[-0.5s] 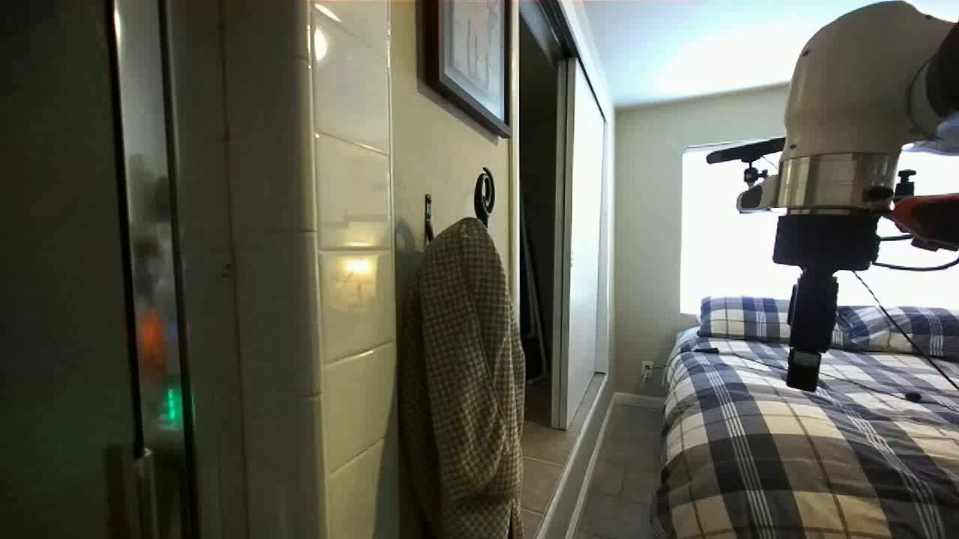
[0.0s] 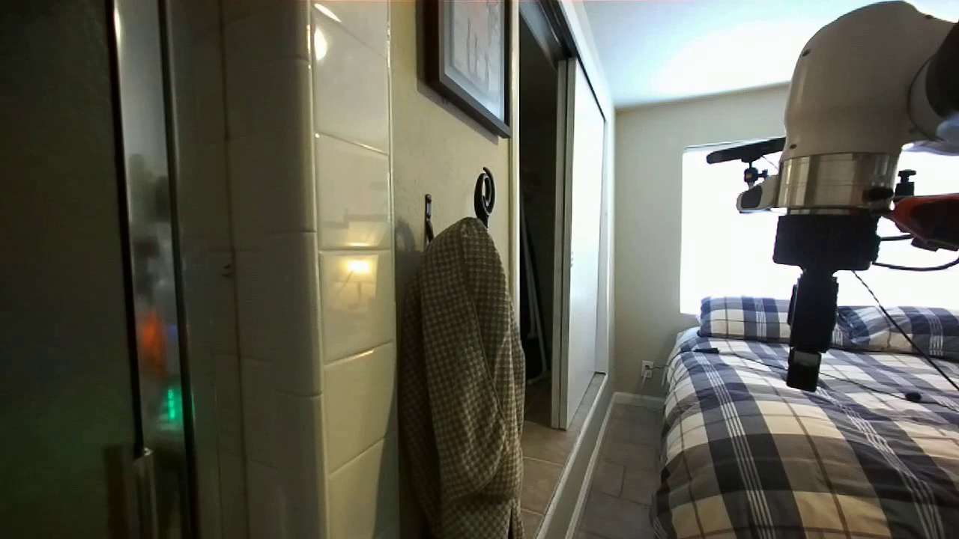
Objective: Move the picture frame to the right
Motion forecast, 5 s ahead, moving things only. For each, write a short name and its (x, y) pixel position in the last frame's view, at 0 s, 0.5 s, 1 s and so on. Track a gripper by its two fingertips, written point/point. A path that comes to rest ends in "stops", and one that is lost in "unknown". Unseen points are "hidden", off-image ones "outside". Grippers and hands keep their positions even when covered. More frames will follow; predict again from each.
gripper: (799, 367)/(799, 387) (799, 367)/(799, 387) (784, 356)/(781, 374) (707, 248)/(695, 251) (644, 147)/(624, 133) (599, 69)/(571, 42) (594, 63)/(566, 36) (594, 63)/(566, 35) (585, 63)/(556, 37) (551, 46)/(518, 17) (514, 42)/(478, 11)

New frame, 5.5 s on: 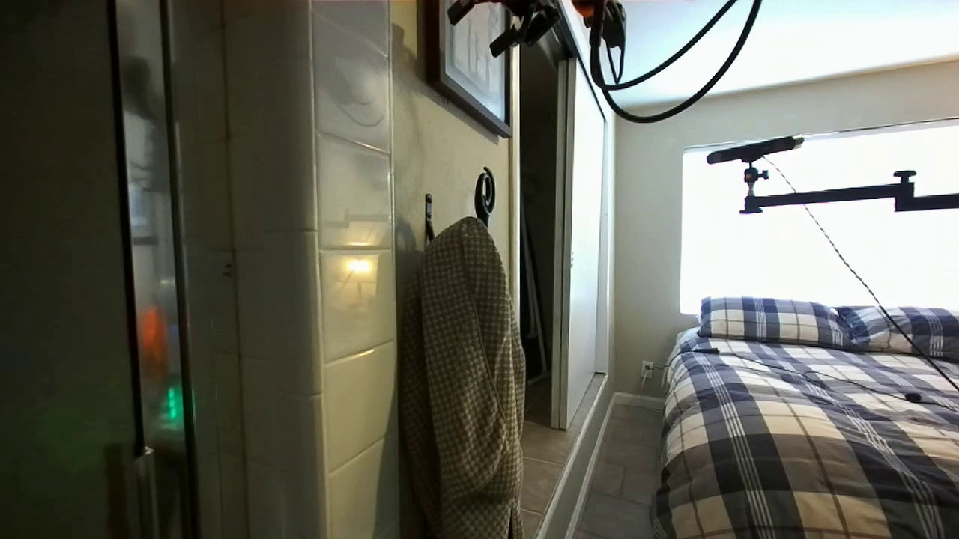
gripper: (490, 51)/(451, 19) (483, 59)/(442, 27) (482, 61)/(440, 29) (483, 61)/(440, 29) (485, 60)/(441, 30) (522, 72)/(480, 51) (519, 93)/(476, 77) (517, 121)/(473, 111) (526, 110)/(486, 99) (553, 9)/outside outside

